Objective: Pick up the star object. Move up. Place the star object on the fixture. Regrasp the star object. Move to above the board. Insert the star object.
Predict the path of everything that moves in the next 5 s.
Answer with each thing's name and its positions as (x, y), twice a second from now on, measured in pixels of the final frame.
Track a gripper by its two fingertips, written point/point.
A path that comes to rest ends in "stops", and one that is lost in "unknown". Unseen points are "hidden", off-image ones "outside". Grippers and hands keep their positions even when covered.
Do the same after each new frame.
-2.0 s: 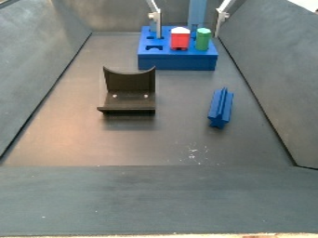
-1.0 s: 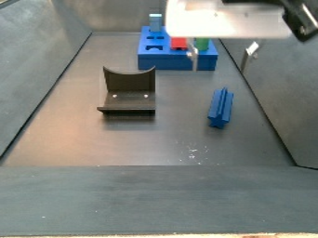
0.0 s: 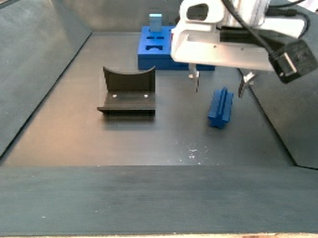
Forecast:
blue star peg: (221, 108) (221, 108) (221, 108) (221, 108) (225, 109) (224, 109) (224, 104) (226, 92) (230, 79) (235, 62) (238, 43)
gripper: (198, 91)/(236, 96) (201, 96)/(238, 103) (197, 104)/(233, 110) (204, 115)/(241, 121) (213, 117)/(230, 120) (212, 117)/(229, 120) (212, 113)/(229, 116) (215, 99)/(233, 103) (217, 88)/(236, 91) (221, 71)/(242, 75) (227, 50)/(250, 54)

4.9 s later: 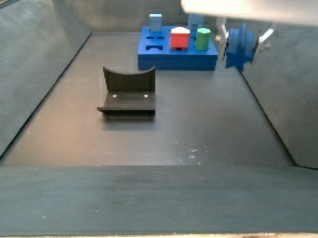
blue star peg: (240, 47) (228, 25) (212, 8) (195, 4) (182, 10) (169, 16) (156, 18) (143, 19) (136, 24) (129, 28) (129, 56)
gripper: (226, 56)/(248, 59) (217, 30)/(239, 33) (197, 14)/(218, 16) (180, 5)/(201, 8) (167, 14)/(187, 16) (156, 27)/(177, 27) (145, 30)/(165, 29) (132, 30)/(152, 30) (123, 31)/(143, 30) (118, 35)/(139, 35) (121, 66)/(139, 66)

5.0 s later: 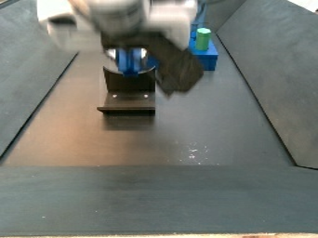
blue star peg: (129, 56) (127, 79) (126, 83) stops
gripper: (121, 66)/(139, 66) (121, 88)/(138, 88) (108, 88)/(144, 87) (103, 66)/(143, 65) (100, 43)/(142, 40) (103, 8)/(145, 4) (104, 10)/(145, 5) (104, 11)/(146, 5) (104, 10)/(147, 6) (104, 7)/(148, 5) (103, 6)/(148, 3)

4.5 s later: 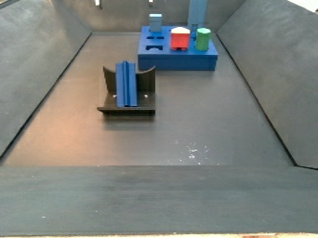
blue star peg: (126, 84) (126, 84) (126, 84) (126, 84) (122, 76) (118, 68) (109, 50) (93, 17) (82, 0) hidden hidden
gripper: (104, 7)/(148, 5) (103, 6)/(148, 3) (109, 33)/(150, 30) (112, 60)/(150, 57) (113, 79)/(149, 77) (117, 72)/(134, 72) (101, 42)/(120, 43) (84, 1)/(106, 2) outside outside outside

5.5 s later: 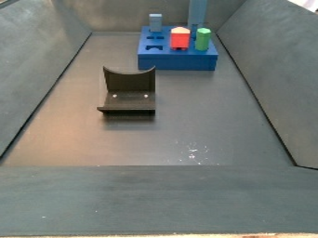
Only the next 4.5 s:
blue star peg: hidden hidden hidden hidden hidden (198, 7) (198, 14) (198, 22) (196, 25) (194, 27)
gripper: outside outside outside outside outside (192, 2)/(204, 2) (191, 17)/(203, 17) (193, 15)/(204, 17) (193, 16)/(204, 17) (188, 25)/(198, 27)

